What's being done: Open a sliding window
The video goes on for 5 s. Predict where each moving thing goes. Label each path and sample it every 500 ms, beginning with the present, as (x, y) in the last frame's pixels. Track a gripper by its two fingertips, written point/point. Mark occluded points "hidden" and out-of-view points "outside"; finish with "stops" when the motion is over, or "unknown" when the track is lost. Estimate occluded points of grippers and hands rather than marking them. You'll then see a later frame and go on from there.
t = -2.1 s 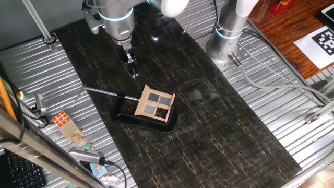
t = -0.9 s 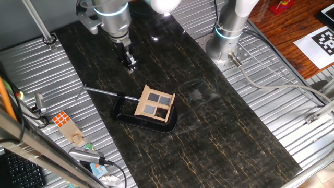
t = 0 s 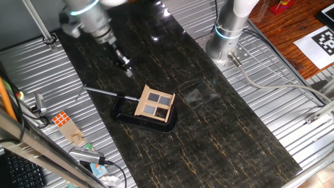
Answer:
gripper: (130, 77)/(130, 77) (137, 82)/(137, 82) (141, 84)/(141, 84) (143, 87)/(143, 87) (146, 88)/(146, 88) (146, 88)/(146, 88) (147, 88)/(147, 88) (146, 88)/(146, 88) (146, 88)/(146, 88) (148, 89)/(148, 89) (152, 92)/(152, 92)

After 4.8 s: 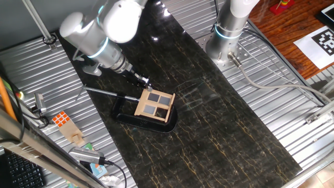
gripper: (151, 91)/(151, 91) (155, 93)/(155, 93) (157, 95)/(157, 95) (159, 97)/(159, 97) (159, 97)/(159, 97) (159, 97)/(159, 97) (160, 97)/(160, 97) (160, 98)/(160, 98) (161, 99)/(161, 99) (162, 99)/(162, 99) (163, 100)/(163, 100)

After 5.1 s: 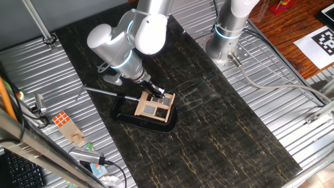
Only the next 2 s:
small sliding window pane: (158, 99) (161, 100) (164, 102) stops
gripper: (164, 100)/(164, 100) (167, 102)/(167, 102) (172, 104)/(172, 104) (172, 100)/(172, 100) (172, 90)/(172, 90)

